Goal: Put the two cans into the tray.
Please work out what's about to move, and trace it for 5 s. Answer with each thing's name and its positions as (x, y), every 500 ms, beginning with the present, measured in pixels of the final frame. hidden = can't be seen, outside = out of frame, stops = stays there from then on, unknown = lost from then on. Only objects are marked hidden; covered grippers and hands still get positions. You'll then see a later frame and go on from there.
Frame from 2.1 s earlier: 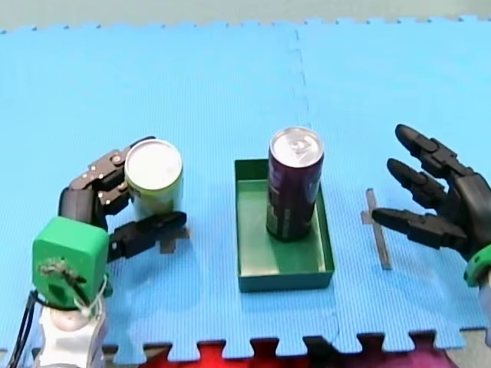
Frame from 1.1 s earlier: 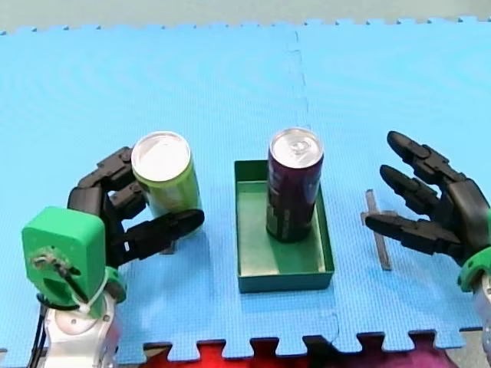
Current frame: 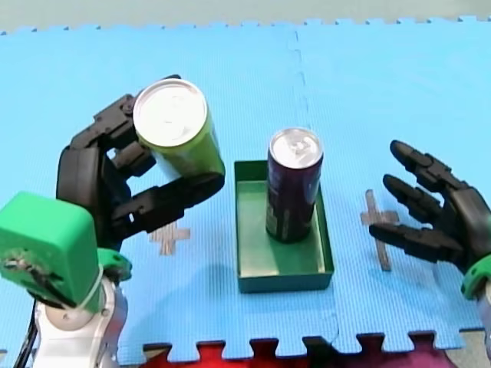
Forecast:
green drink can: (179, 136) (210, 140) (233, 148) (240, 155) (239, 162) (238, 168) (234, 166) (241, 171) (253, 185) (262, 197) (261, 204)
robot's left hand: (201, 132) (232, 135) (259, 142) (262, 149) (261, 157) (259, 162) (260, 159) (262, 160) (275, 185) (282, 194) (280, 199)

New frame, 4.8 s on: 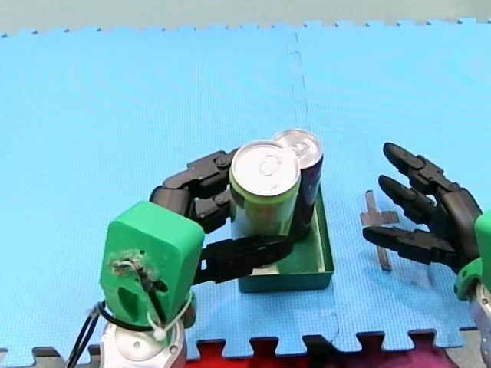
green drink can: (264, 201) (256, 208) (252, 206) (253, 200) (255, 195) (263, 194) (268, 195) (268, 200) (262, 205) (263, 208) (261, 215)
robot's left hand: (281, 196) (277, 204) (271, 202) (270, 196) (271, 189) (280, 188) (288, 187) (288, 194) (280, 199) (278, 202) (275, 210)
robot's right hand: (371, 202) (371, 203) (370, 204) (369, 206) (365, 209) (364, 210) (364, 210) (367, 209) (369, 206) stops

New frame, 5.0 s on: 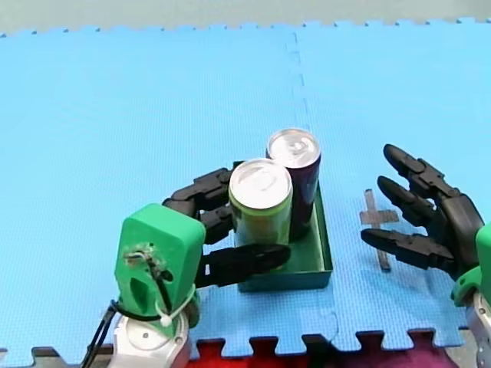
green drink can: (261, 215) (256, 218) (256, 219) (259, 219) (261, 220) (260, 221) stops
robot's left hand: (276, 209) (271, 213) (270, 214) (271, 208) (262, 217) (263, 219) (267, 223) (264, 232) (263, 232) (258, 230) (215, 233)
robot's right hand: (370, 205) (368, 205) (366, 206) (362, 208) (360, 211) (362, 212) (363, 211) (365, 210) (366, 211) stops

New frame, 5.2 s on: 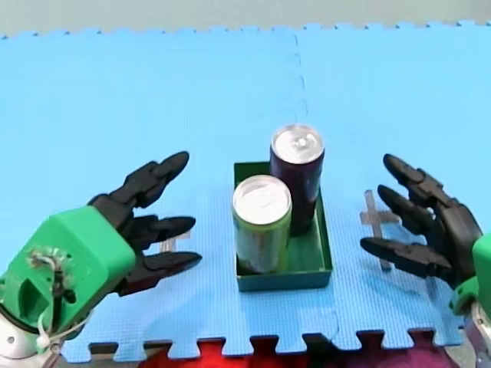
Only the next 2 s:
robot's left hand: (200, 229) (154, 230) (156, 228) (135, 223) (102, 234)
robot's right hand: (370, 214) (372, 213) (370, 214) (377, 210) (395, 200)

